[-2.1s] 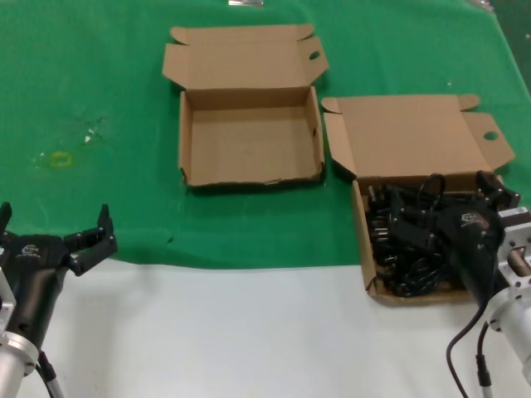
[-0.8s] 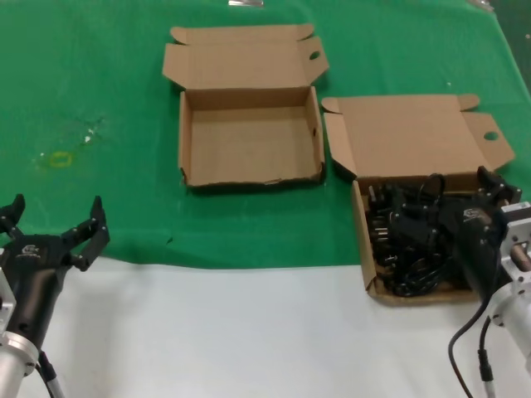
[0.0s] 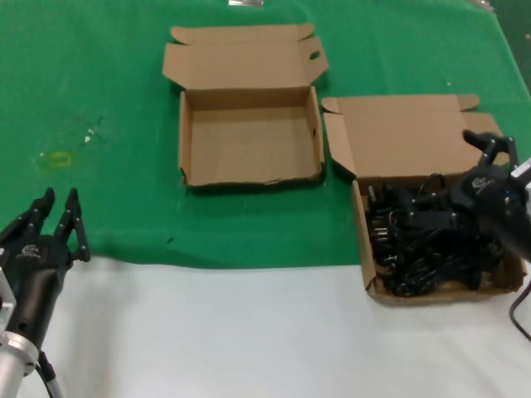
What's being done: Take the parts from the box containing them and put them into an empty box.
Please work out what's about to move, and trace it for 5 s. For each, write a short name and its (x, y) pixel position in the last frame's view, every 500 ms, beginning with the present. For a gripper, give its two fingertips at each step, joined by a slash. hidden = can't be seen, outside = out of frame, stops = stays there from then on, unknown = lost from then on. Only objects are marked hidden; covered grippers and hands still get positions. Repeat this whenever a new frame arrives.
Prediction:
black bundled power cord: (431, 219) (431, 219) (431, 219) (431, 219) (431, 219) (432, 219) (432, 217) (432, 185) (390, 150) (314, 123) (261, 123)
robot's left gripper: (43, 198)/(70, 197) (51, 197)/(62, 197) stops
robot's right gripper: (399, 186)/(465, 135) (395, 240)/(417, 158) (446, 256)/(432, 175) (458, 258)/(435, 181) (462, 262)/(442, 193) (452, 252)/(438, 202) (442, 237)/(437, 215) (443, 200)/(440, 187) (396, 158)/(395, 145) (310, 132)/(309, 119) (248, 134)/(247, 122)

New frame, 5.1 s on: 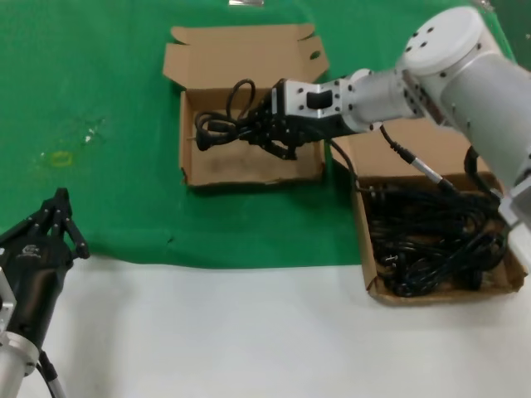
black bundled power cord: (251, 124) (258, 118) (260, 127) (262, 154) (259, 149) stops
robot's left gripper: (54, 197)/(60, 197) (54, 197)/(60, 197) (54, 197)/(60, 197) (54, 197)/(60, 197) (52, 197)/(62, 197) (39, 199)/(73, 198) (22, 204)/(88, 202) (10, 208)/(96, 206) (4, 211)/(100, 209) stops
robot's right gripper: (247, 135)/(246, 123) (250, 130)/(250, 118) (251, 134)/(251, 121) (251, 141)/(251, 113) (253, 151)/(253, 102) (257, 161)/(257, 91) (230, 194)/(240, 122) (205, 220)/(236, 153) (220, 219)/(270, 165) (277, 208)/(341, 170) (366, 198)/(442, 177)

